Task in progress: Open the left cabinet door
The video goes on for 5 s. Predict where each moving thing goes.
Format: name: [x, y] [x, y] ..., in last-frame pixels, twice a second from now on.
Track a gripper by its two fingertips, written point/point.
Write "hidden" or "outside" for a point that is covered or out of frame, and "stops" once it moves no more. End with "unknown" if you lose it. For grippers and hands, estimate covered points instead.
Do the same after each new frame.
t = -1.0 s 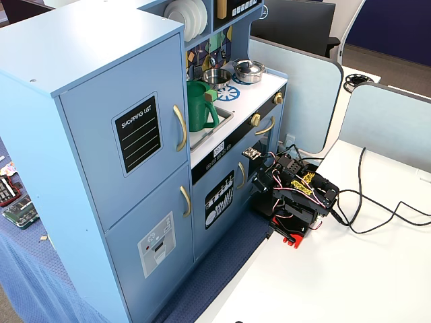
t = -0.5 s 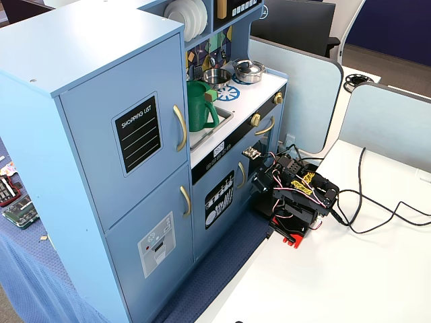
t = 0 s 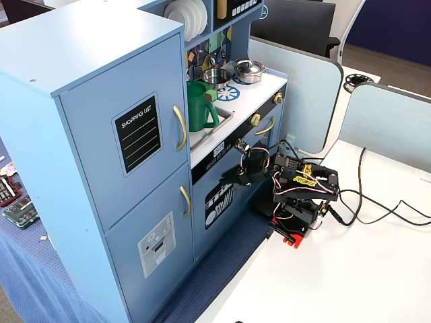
blue cabinet door with shopping list: [133, 129] [133, 129] [133, 129] [137, 130] [140, 131] [142, 133] [147, 137] [153, 144] [158, 149] stops
gripper: [223, 177]/[223, 177] [205, 149]/[205, 150] [188, 130]/[187, 133] [180, 141]/[180, 144] [195, 140]/[196, 143] [211, 124]/[211, 126] [201, 125]/[200, 127] [198, 148]/[199, 153] [197, 151]/[198, 156] [223, 154]/[222, 154] [246, 182]/[246, 182]

